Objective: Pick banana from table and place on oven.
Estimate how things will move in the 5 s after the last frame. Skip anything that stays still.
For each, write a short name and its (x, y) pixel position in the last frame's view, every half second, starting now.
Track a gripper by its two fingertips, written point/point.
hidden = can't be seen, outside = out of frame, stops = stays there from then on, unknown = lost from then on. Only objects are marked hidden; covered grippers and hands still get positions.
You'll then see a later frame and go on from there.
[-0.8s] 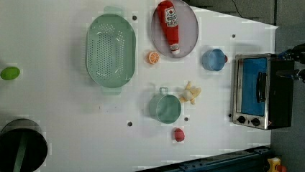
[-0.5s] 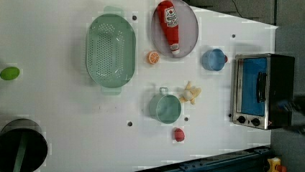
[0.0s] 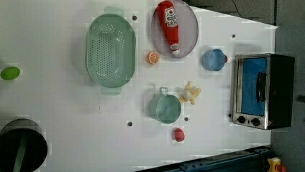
peeled toy banana: (190, 94) (190, 94) (190, 94) (190, 94) (188, 93) (189, 93) (222, 85) (256, 85) (286, 88) (289, 94) (287, 99)
robot gripper: (296, 99)/(304, 121) (238, 90)/(249, 107) (200, 87)/(212, 102) (187, 86)/(198, 99) (184, 87)/(191, 95) (187, 90)/(191, 95) (223, 81)/(227, 86) (259, 80)/(262, 85) (290, 83)/(293, 89) (295, 82)/(301, 95) (294, 82)/(304, 102)

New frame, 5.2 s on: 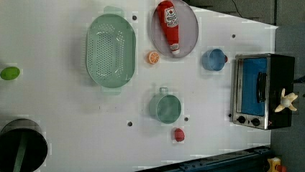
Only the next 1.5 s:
robot gripper: (293, 81)/(304, 104) outside outside (281, 86)/(293, 109)

